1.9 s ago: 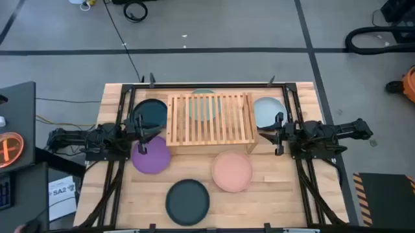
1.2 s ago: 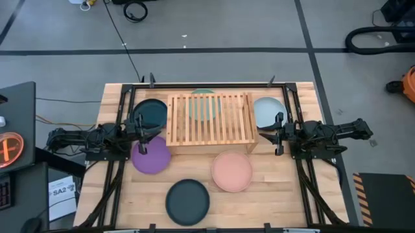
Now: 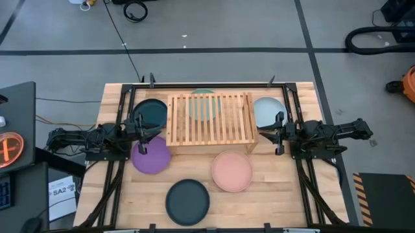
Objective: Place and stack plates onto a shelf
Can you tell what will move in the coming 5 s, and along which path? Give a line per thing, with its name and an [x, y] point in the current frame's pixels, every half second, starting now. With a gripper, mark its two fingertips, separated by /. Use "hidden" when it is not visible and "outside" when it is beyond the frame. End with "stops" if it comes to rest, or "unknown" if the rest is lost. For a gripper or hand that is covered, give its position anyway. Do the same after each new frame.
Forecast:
robot's right gripper: [259, 132]/[259, 128] [271, 109]/[272, 106] [284, 89]/[287, 87] [270, 85]/[273, 84] [271, 77]/[275, 75] [267, 89]/[270, 87] [269, 98]/[272, 96] [270, 98]/[272, 96] [269, 101]/[270, 98] [270, 98]/[270, 98] [273, 95]/[273, 95]

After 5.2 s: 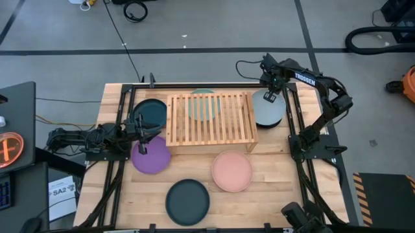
light blue plate: [268, 107] [270, 97] [273, 82] [262, 75] [244, 93] [237, 110] [237, 111] [236, 113] stops
robot's right gripper: [275, 91]/[275, 91] [277, 80]/[277, 80] [284, 64]/[284, 64] [274, 57]/[274, 57] [253, 76]/[253, 76] [245, 93]/[245, 93] [243, 97]/[243, 97] [244, 96]/[244, 96] stops

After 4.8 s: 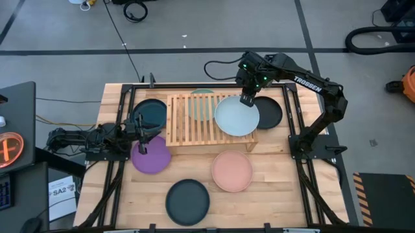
robot's left gripper: [161, 126]/[161, 131] [160, 124]/[161, 129] [151, 118]/[153, 123] [147, 107]/[150, 112] [144, 87]/[148, 91] [144, 90]/[147, 93] [144, 95]/[147, 98] [146, 97]/[149, 100] [146, 101]/[149, 104] stops
robot's right gripper: [242, 96]/[243, 94] [245, 98]/[246, 95] [247, 92]/[248, 88] [248, 88]/[249, 84] [248, 89]/[248, 85] [248, 89]/[248, 85] [248, 89]/[248, 85] [248, 89]/[248, 85] [248, 89]/[249, 85] [251, 88]/[252, 84] [252, 97]/[253, 93]

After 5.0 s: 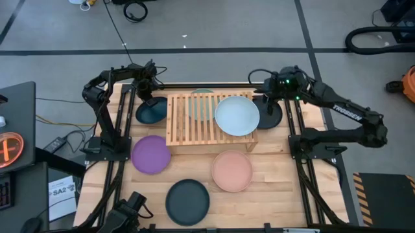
dark teal plate: [153, 111] [154, 112] [153, 107] [149, 89] [153, 60] [167, 72] [181, 85] [189, 101] [195, 110] [196, 109] [198, 106]
robot's left gripper: [147, 102]/[148, 103] [144, 100]/[145, 100] [143, 94]/[143, 94] [136, 76]/[136, 76] [136, 48]/[136, 48] [153, 49]/[153, 50] [167, 68]/[167, 68] [178, 85]/[178, 85] [186, 92]/[186, 92] stops

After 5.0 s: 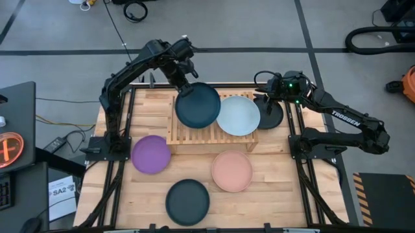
dark teal plate: [198, 106] [197, 107] [195, 111] [192, 115] stops
robot's left gripper: [185, 90]/[185, 90] [185, 91]/[185, 91] [179, 102]/[179, 102] [180, 101]/[181, 102] [180, 99]/[182, 101] [180, 96]/[183, 100] [177, 93]/[180, 97] [167, 89]/[169, 94] [154, 109]/[156, 114] [150, 125]/[152, 130] [150, 127]/[151, 132]

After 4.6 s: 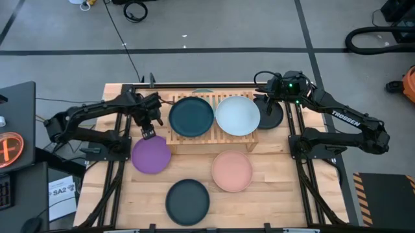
purple plate: [151, 155] [151, 155] [151, 155] [151, 155] [151, 155] [151, 155] [151, 155] [151, 154] [151, 154] [152, 150] [156, 147]

